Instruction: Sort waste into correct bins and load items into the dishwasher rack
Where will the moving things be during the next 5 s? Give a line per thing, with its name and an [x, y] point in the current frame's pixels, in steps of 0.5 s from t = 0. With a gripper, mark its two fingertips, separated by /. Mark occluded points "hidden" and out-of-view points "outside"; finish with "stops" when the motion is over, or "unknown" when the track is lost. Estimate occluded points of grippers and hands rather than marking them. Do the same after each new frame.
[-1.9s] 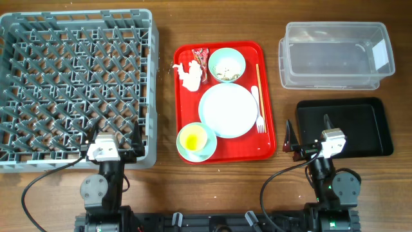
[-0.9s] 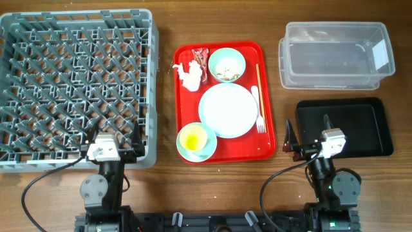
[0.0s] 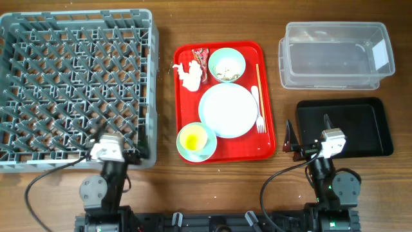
robot's left gripper: [106, 121]/[141, 124] [163, 136]/[183, 173] [159, 93]/[177, 127] [131, 91]/[163, 99] [173, 95]/[204, 107] [176, 74]/[210, 82] [180, 73]/[199, 75] [175, 73]/[202, 69] [153, 74]/[186, 67] [171, 62]/[198, 57] [186, 76]/[201, 73]

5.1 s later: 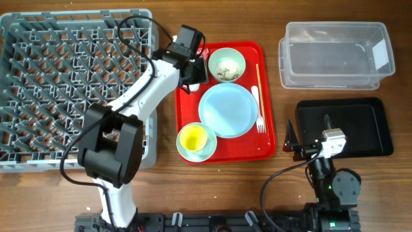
crumpled white napkin: [190, 75] [190, 75] [190, 75] [190, 75] [190, 75] [190, 75] [190, 75] [194, 64] [236, 22] [311, 44] [304, 64]
robot's left gripper: [188, 77]/[203, 75] [165, 69]/[188, 64] [60, 91]/[85, 66] [52, 95]/[75, 68] stops
robot's right gripper: [289, 120]/[324, 115] [289, 120]/[324, 115] [287, 119]/[321, 111] [311, 110]/[322, 97] [209, 52]/[241, 42] [184, 77]/[204, 75] [185, 76]/[202, 78] [195, 84]/[196, 84] [268, 20]/[268, 20] [296, 19]/[322, 37] [183, 71]/[213, 68]

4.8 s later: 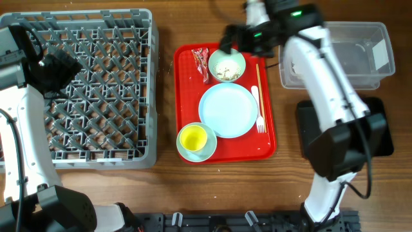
mint green bowl: [227, 65] [227, 65] [227, 65] [227, 65] [227, 65] [229, 66] [238, 70] [295, 83] [344, 100] [343, 114] [349, 110]
rice and food scraps: [227, 70] [227, 70] hidden hidden hidden hidden hidden hidden [346, 101] hidden hidden
light blue plate: [228, 110] [228, 110] [228, 110] [228, 110] [228, 110] [229, 111] [234, 117] stops
robot's right gripper: [220, 47]/[249, 50] [174, 79]/[200, 71] [188, 73]/[214, 68] [198, 54]/[216, 53] [207, 69]/[214, 68] [211, 70]/[214, 70] [219, 72]/[219, 72] [264, 63]/[264, 63] [363, 83]/[363, 84] [346, 95]/[346, 95] [361, 95]/[361, 95]

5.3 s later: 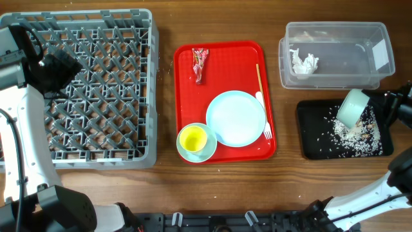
mint green bowl: [353, 108] [352, 111] [350, 115] [350, 109] [354, 103] [350, 100] [317, 90] [275, 77] [233, 63] [224, 67] [223, 68]
robot's right gripper: [363, 91]/[363, 92] [363, 93]/[363, 93] [363, 94]/[363, 94] [365, 89]/[365, 89] [369, 87]/[369, 87] [369, 88]/[369, 88] [287, 61]/[287, 61] [210, 69]/[210, 69] [213, 61]/[215, 61] [220, 50]/[253, 54] [369, 37]/[398, 65]

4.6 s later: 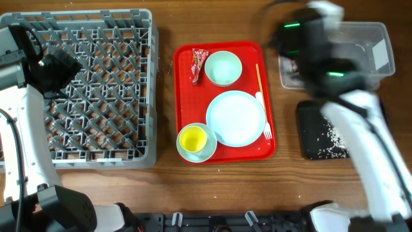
mint green bowl: [223, 68] [223, 68] [223, 68] [223, 68] [223, 68] [222, 68] [219, 64] [163, 42] [97, 38] [73, 52] [66, 63]
robot's left gripper: [52, 95]/[75, 68] [57, 86]/[80, 59] [183, 76]/[210, 65] [234, 52]/[262, 59] [237, 66]/[245, 69] [241, 77]/[241, 77] [236, 70]/[236, 70] [196, 39]/[196, 39] [105, 30]/[105, 30] [75, 30]/[75, 30] [73, 38]/[73, 38]
robot's right gripper: [290, 27]/[325, 43] [368, 37]/[398, 65] stops

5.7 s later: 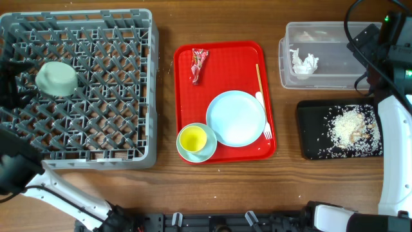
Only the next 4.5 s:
mint green bowl: [57, 79] [58, 80] [58, 81] [56, 85] hidden hidden [55, 88] stops
robot's left gripper: [38, 89]/[35, 66] [50, 60]/[50, 60] [54, 75]/[54, 75] [32, 95]/[32, 95] [132, 61]/[155, 43] [153, 53]/[185, 46] [66, 78]/[86, 52] stops
robot's right gripper: [368, 38]/[397, 65] [368, 38]/[397, 65] [368, 38]/[397, 65] [368, 38]/[397, 65] [368, 38]/[397, 65] [368, 38]/[397, 65] [366, 28]/[390, 59] [220, 44]/[240, 51] [192, 52]/[206, 54] [195, 65]/[206, 68]

